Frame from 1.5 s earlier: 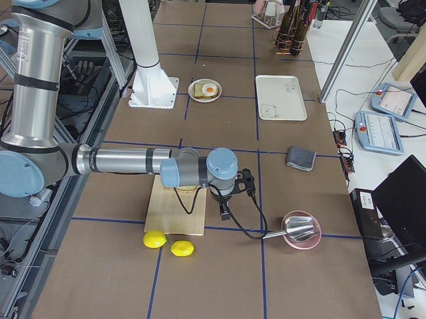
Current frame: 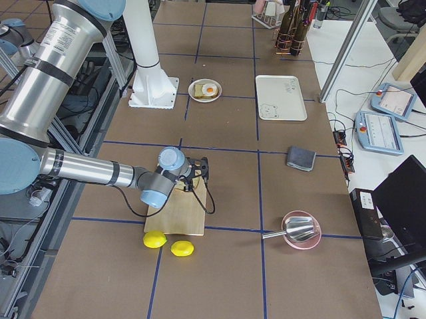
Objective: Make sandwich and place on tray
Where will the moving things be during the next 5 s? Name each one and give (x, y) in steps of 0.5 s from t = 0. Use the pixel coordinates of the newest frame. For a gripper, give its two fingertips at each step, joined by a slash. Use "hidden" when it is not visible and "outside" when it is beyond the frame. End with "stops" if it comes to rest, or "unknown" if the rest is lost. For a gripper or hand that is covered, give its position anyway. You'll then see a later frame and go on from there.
top bread slice: (180, 183) (180, 183) (180, 183) (180, 183) (180, 181) (180, 180) (184, 167) (192, 137) (201, 108) (207, 87) (206, 87)
robot's right gripper: (192, 172)/(193, 187) (188, 181)/(188, 193) (186, 185)/(186, 195) (186, 185)/(186, 193) (186, 188)/(186, 189) (185, 182)/(185, 183) (194, 164)/(194, 165) (211, 137)/(211, 138) (219, 106)/(219, 107) (215, 87)/(215, 88) (209, 87)/(209, 87)

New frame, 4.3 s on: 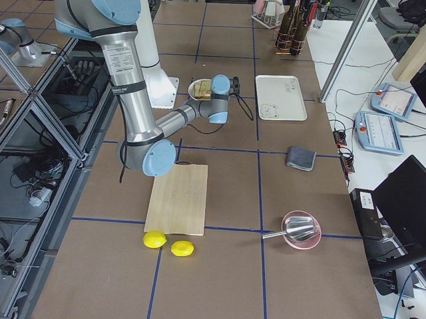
robot's left gripper: outside outside outside outside outside outside outside outside/(254, 1) (251, 17)/(245, 21) (239, 37)/(234, 41) (226, 57)/(224, 62)
robot's right gripper: (216, 91)/(217, 92) (210, 85)/(210, 86) (209, 89)/(209, 90) (211, 89)/(212, 94) (220, 84)/(220, 99) (233, 92)/(233, 106) (243, 111)/(248, 125) (244, 144)/(254, 160) (222, 184)/(231, 205) (208, 195)/(213, 217) (208, 193)/(213, 216)

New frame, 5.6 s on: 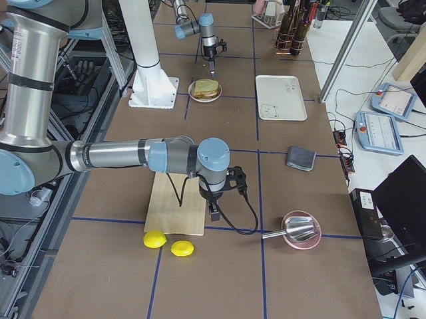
top bread slice: (206, 86) (206, 86) (206, 86) (206, 87) (211, 84) (223, 77) (246, 79) (269, 82) (280, 88) (282, 90) (283, 92)
round white plate: (205, 90) (205, 90) (205, 90) (205, 91) (209, 88) (221, 81) (244, 82) (267, 84) (279, 90) (281, 92) (282, 94)
bread slice with fried egg: (206, 91) (206, 91) (206, 91) (206, 91) (210, 89) (222, 81) (244, 83) (267, 86) (279, 92) (282, 94) (282, 95)
robot's left gripper: (214, 73)/(214, 77) (211, 78)/(210, 81) (209, 81)/(208, 82) (208, 82)/(208, 82) (209, 80)/(209, 80) (222, 71)/(222, 71) (246, 66)/(246, 66) (266, 73)/(267, 73) (278, 79)/(278, 79) (282, 81)/(282, 82) (279, 71)/(280, 75)

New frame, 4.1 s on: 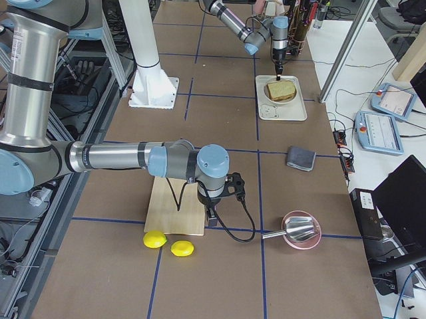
robot's left gripper: (279, 79)/(279, 80) (282, 80)/(283, 82) (278, 69)/(279, 73) (264, 45)/(261, 49) (256, 11)/(251, 16) outside outside outside stops
robot's right gripper: (206, 198)/(210, 222) (206, 199)/(210, 222) (209, 199)/(213, 222) (210, 200)/(215, 223) (215, 198)/(220, 221) (218, 196)/(223, 219) stops

